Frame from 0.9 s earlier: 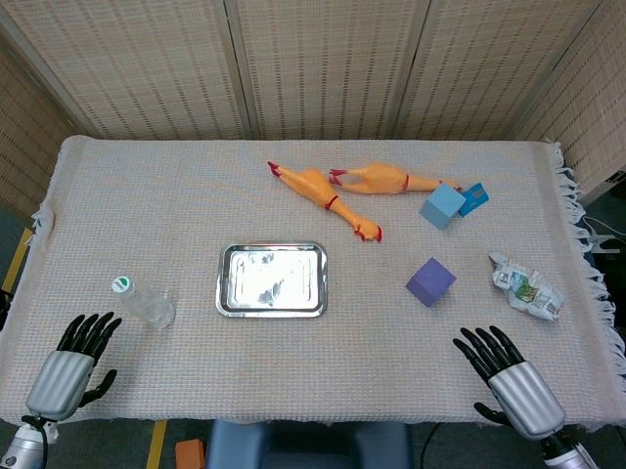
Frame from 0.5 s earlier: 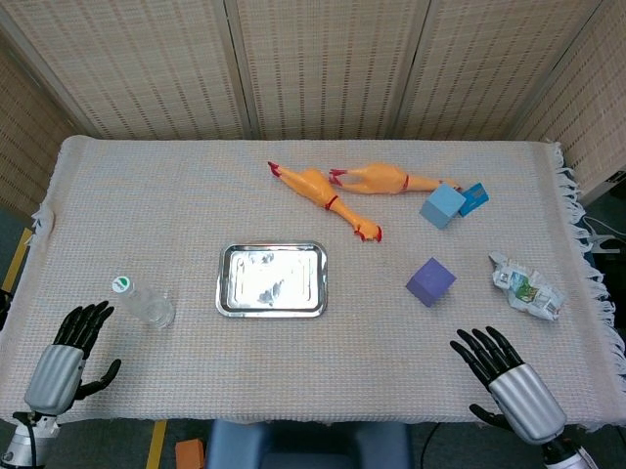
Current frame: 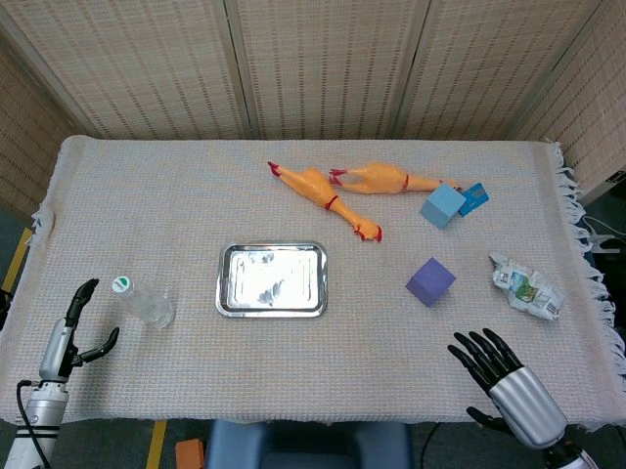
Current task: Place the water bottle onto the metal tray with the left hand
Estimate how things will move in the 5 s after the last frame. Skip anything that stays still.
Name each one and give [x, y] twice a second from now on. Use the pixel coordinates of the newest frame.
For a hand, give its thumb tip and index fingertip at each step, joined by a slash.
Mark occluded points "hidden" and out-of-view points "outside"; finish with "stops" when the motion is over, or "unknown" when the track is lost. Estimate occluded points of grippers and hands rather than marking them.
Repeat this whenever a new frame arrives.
clear plastic water bottle: [146, 303] [146, 303] [148, 302] [149, 301] [147, 303] [99, 282] [155, 314] [134, 296] [163, 305] [161, 290] [205, 285]
left robot hand: [117, 328]/[97, 280] [136, 325]/[115, 278] [155, 322]/[138, 277] [159, 317]/[142, 274] [156, 313]/[150, 286] [114, 293]/[103, 266] [169, 328]/[166, 297] [152, 309]/[147, 278] [175, 319]/[173, 288] [176, 305]/[174, 271] [216, 300]/[205, 265]
right robot hand: [468, 409]/[448, 346] [468, 411]/[448, 348] [468, 411]/[447, 348] [469, 411]/[447, 348] [469, 411]/[447, 348] [471, 414]/[447, 350] [470, 416]/[446, 352] stops

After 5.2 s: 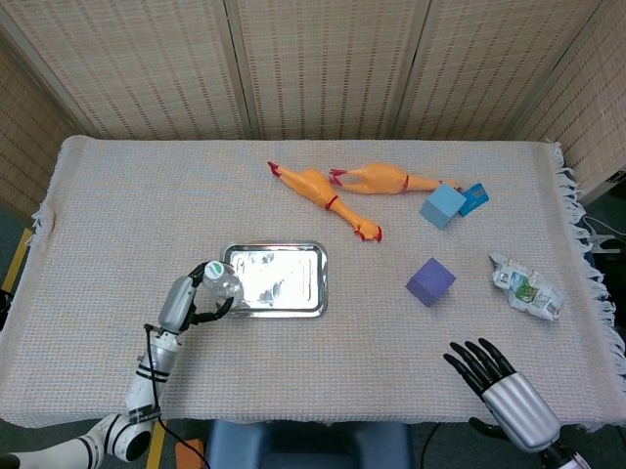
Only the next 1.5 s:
clear plastic water bottle: [223, 283] [264, 282] [259, 271] [255, 273]
left robot hand: [232, 298]/[217, 263] [272, 296]/[263, 260] [264, 292]/[248, 250] [226, 297]/[221, 248]

